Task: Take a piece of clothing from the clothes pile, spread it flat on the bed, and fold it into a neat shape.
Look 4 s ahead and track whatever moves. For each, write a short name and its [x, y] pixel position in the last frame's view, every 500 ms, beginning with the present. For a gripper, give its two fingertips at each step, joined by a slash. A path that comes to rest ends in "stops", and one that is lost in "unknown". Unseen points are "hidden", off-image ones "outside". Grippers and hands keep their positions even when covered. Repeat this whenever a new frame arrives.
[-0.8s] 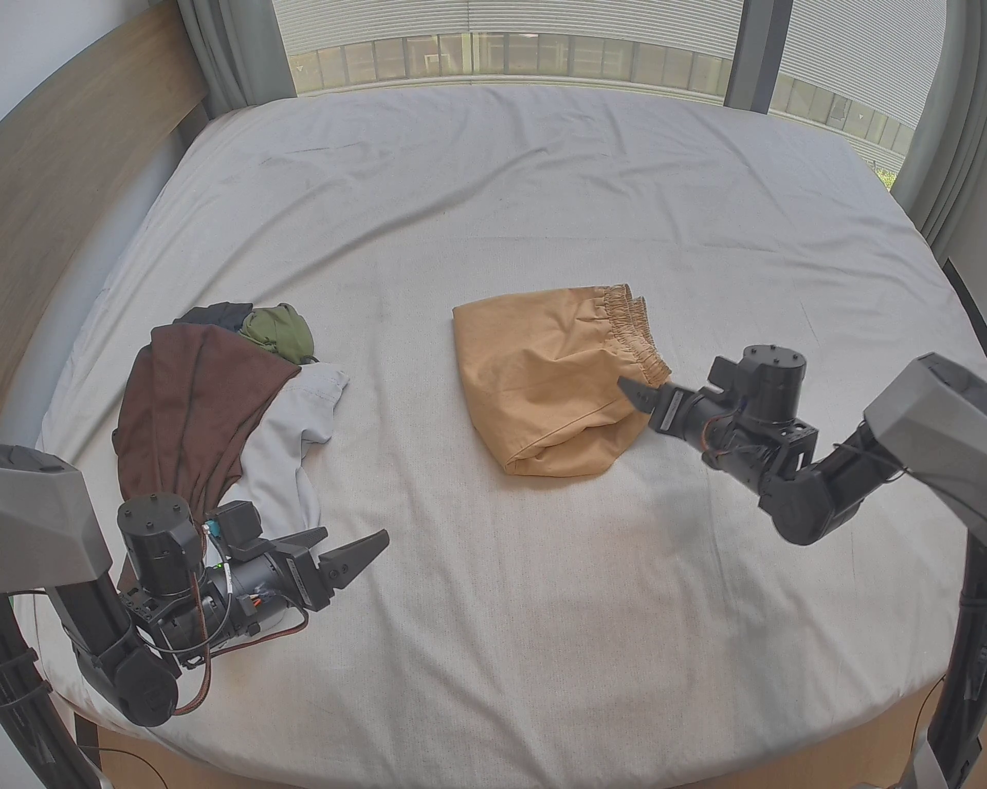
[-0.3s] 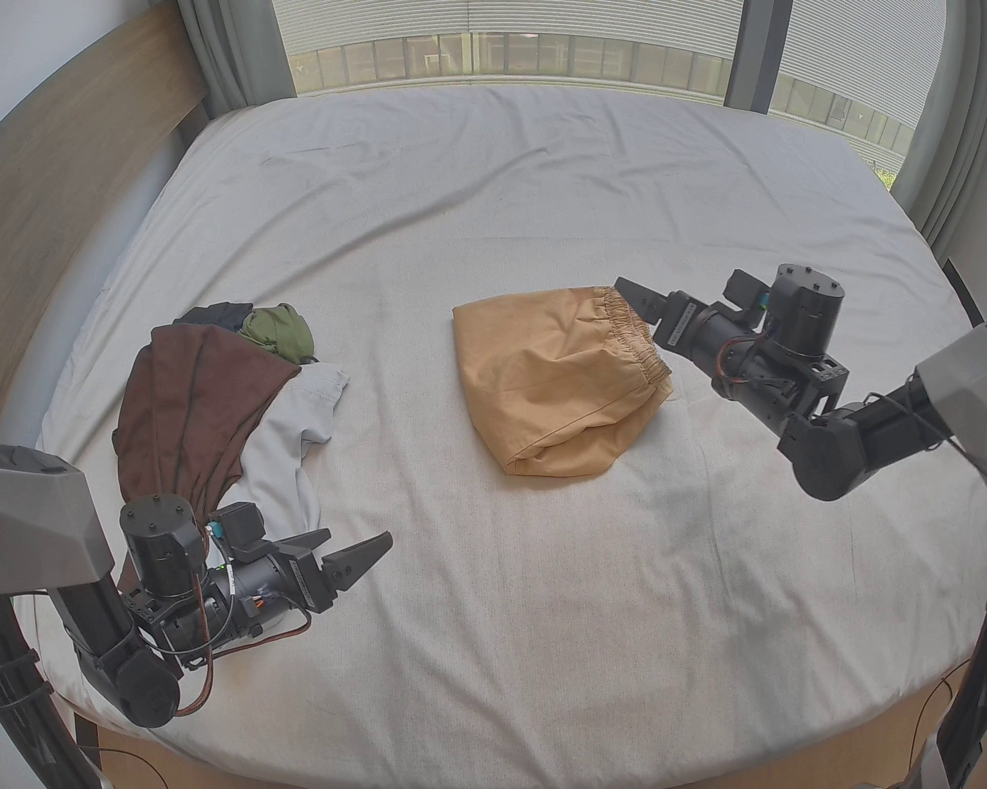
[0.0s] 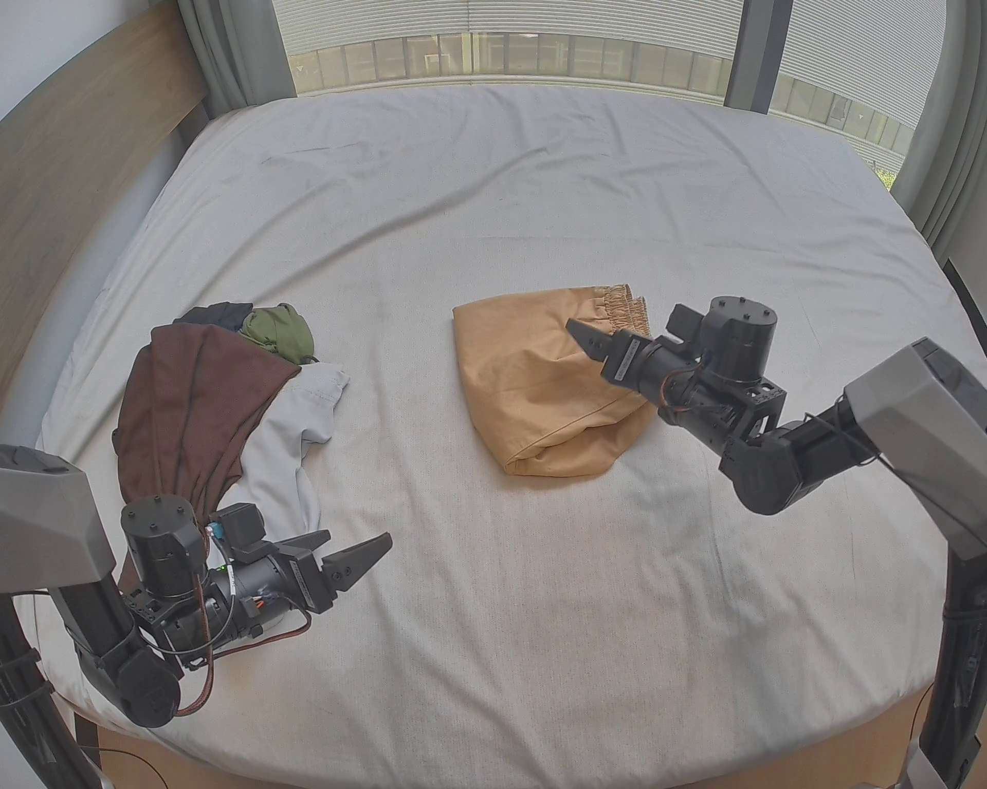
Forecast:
folded tan trousers: [555, 374] [561, 378] [560, 378] [556, 373] [535, 355] [512, 340] stops
robot's left gripper: [329, 532]/[387, 539] [330, 536]/[389, 543] [337, 501]/[391, 502] [273, 492]/[289, 541] [171, 609]/[170, 696] [117, 603]/[118, 696] [97, 620]/[128, 714] [85, 668]/[150, 736] [60, 660]/[127, 719]
robot's right gripper: [574, 317]/[633, 337] [578, 383]/[635, 398] [621, 331]/[680, 352] [789, 350]/[830, 368] [929, 402]/[952, 416] [956, 463]/[976, 467] [952, 570]/[980, 548] [918, 656]/[965, 621] [906, 689]/[961, 623]

